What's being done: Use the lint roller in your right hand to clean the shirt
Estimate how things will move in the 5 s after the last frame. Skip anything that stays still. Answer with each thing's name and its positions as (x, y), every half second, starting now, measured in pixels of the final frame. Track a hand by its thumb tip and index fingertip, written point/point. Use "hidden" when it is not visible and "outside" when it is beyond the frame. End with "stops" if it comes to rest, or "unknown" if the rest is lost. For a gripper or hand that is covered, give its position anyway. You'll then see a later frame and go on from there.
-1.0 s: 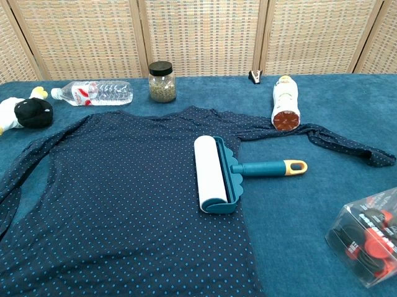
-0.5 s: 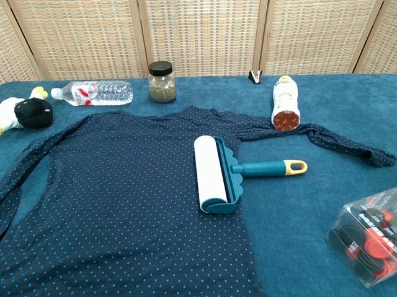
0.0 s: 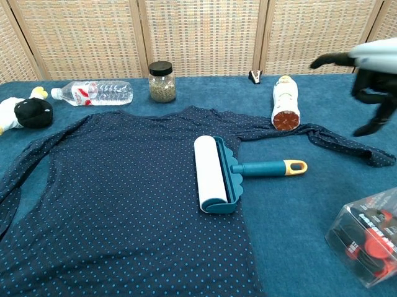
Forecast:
teal and white lint roller: (230, 173) (230, 173) (230, 173) (230, 173) (226, 167) (210, 148) (166, 166) (190, 168) (218, 154) (190, 165) (167, 175)
right five-fingered robot hand: (355, 134)/(312, 66) (283, 171)/(252, 127) (265, 179)/(249, 154) (257, 182)/(244, 159) (252, 172)/(243, 157) (238, 146)/(227, 132) (193, 159)/(182, 145) (218, 158)/(205, 145) (245, 146)/(232, 134) (215, 157)/(202, 144) (192, 166)/(178, 153)

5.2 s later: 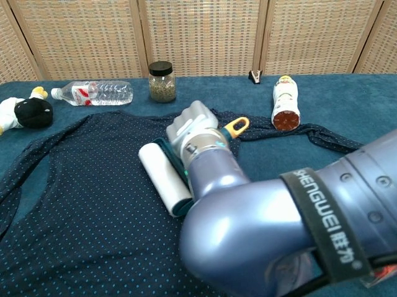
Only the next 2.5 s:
teal and white lint roller: (180, 170) (224, 151) (191, 165) (174, 177) (190, 173) (191, 173)
right five-fingered robot hand: (204, 161)/(190, 149) (249, 143)/(235, 131) (215, 157)/(201, 145) (202, 169)/(184, 151) (254, 153)/(239, 126) (295, 132)/(291, 102)

